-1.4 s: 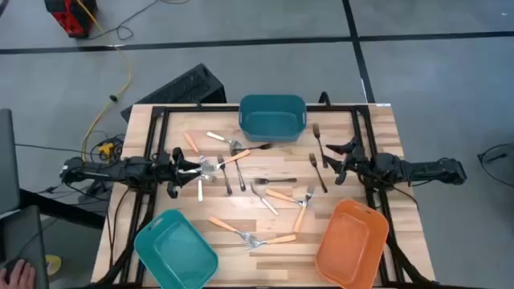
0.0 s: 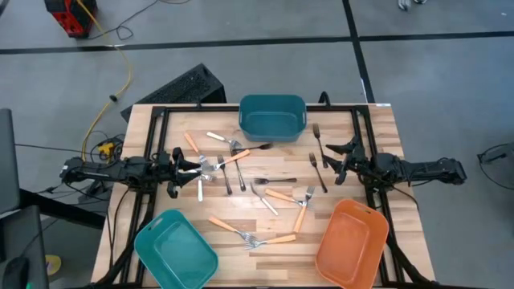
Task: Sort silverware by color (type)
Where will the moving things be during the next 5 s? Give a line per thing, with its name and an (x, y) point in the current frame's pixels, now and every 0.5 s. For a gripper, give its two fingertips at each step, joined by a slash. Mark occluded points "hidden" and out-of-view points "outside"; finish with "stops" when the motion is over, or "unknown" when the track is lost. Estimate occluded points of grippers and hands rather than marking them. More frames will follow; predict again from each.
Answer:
robot's left gripper: (201, 167)/(201, 174) (201, 167)/(201, 174) (201, 166)/(201, 173) (201, 164)/(201, 171) (196, 149)/(198, 154) (197, 150)/(200, 155) (190, 140)/(194, 145) (191, 140)/(197, 148) (189, 139)/(193, 149) (192, 142)/(197, 150) (192, 141)/(197, 150)
robot's right gripper: (321, 156)/(325, 146) (321, 156)/(325, 146) (322, 155)/(325, 146) (323, 153)/(325, 147) (322, 154)/(325, 147) (322, 152)/(326, 145) (324, 146)/(330, 139) (329, 136)/(338, 130) (322, 137)/(333, 132) (320, 138)/(331, 134) (313, 142)/(324, 138)

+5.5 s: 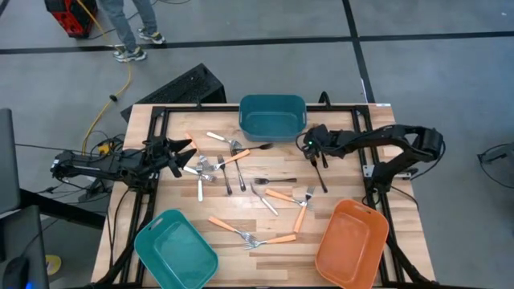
black fork: (320, 144) (320, 144) (320, 144) (320, 145) (321, 145) (323, 142) (326, 136) (315, 119) (292, 103) (280, 107) (277, 118)
robot's right gripper: (313, 145)/(323, 140) (314, 147)/(323, 144) (317, 147)/(322, 145) (319, 146)/(322, 145) (318, 143)/(319, 143) (318, 137)/(319, 137) (322, 129)/(323, 129) (314, 113)/(314, 113) (284, 98)/(285, 97) (272, 107)/(272, 106) (266, 118)/(266, 117)

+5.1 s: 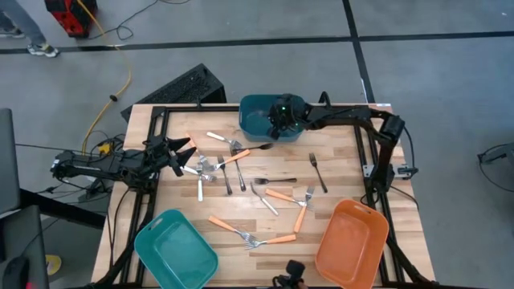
robot's right gripper: (267, 118)/(267, 117) (269, 120)/(270, 119) (270, 120)/(270, 118) (272, 121)/(273, 119) (266, 112)/(268, 109) (303, 133)/(309, 127) (313, 160)/(320, 155) (313, 166)/(320, 162) (313, 171)/(320, 167) (314, 172)/(319, 169) (315, 171)/(316, 170)

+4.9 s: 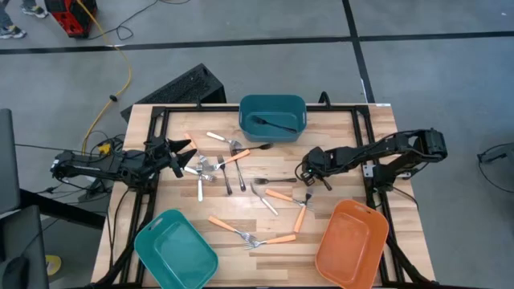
black fork: (319, 173) (318, 171) (317, 169) (315, 168) (312, 169) (308, 172) (296, 167) (286, 136) (273, 120) stops
robot's right gripper: (315, 171)/(316, 170) (315, 170)/(315, 169) (312, 166)/(312, 166) (310, 165)/(311, 164) (306, 167)/(307, 167) (303, 172)/(303, 171) (289, 163)/(289, 162) (276, 129)/(277, 129) (264, 114)/(265, 113) (263, 117)/(263, 116) (270, 117)/(270, 117)

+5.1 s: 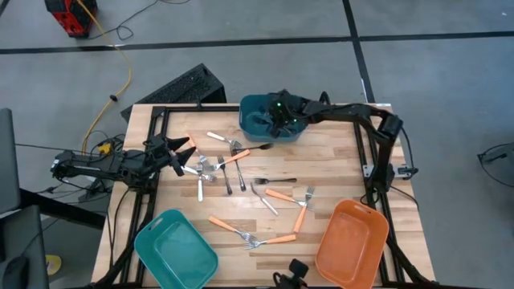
robot's left gripper: (190, 139)/(196, 148) (190, 139)/(196, 148) (191, 140)/(197, 149) (191, 141)/(197, 149) (193, 144)/(199, 154) (207, 155)/(212, 166) (218, 148)/(225, 160) (227, 152)/(232, 163) (227, 155)/(232, 166) (228, 159)/(230, 164) (230, 160)/(230, 161)
robot's right gripper: (271, 119)/(271, 119) (271, 120)/(271, 120) (271, 123)/(272, 122) (270, 125)/(271, 123) (264, 121)/(268, 115) (267, 117)/(271, 109) (288, 120)/(291, 111) (298, 117)/(302, 108) stops

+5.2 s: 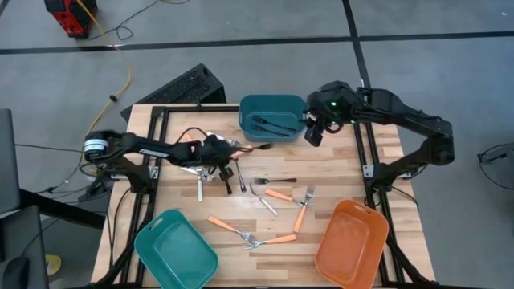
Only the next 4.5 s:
orange-handled fork: (231, 157) (226, 154) (221, 162) (228, 172) (235, 175) (237, 175) (238, 174) (253, 166) (293, 174) (324, 197)
robot's left gripper: (232, 157)/(232, 158) (231, 151)/(231, 152) (224, 160)/(224, 161) (235, 170)/(235, 171) (241, 174)/(241, 175) (241, 174)/(241, 175) (241, 174)/(241, 176) (242, 169)/(242, 179) stops
robot's right gripper: (299, 122)/(303, 113) (312, 145)/(313, 134) (289, 170)/(289, 159) (260, 176)/(262, 158) (240, 184)/(239, 164) (237, 177)/(237, 169) (237, 174)/(237, 170) (246, 168)/(246, 163) (297, 166)/(299, 162) (323, 196)/(323, 191)

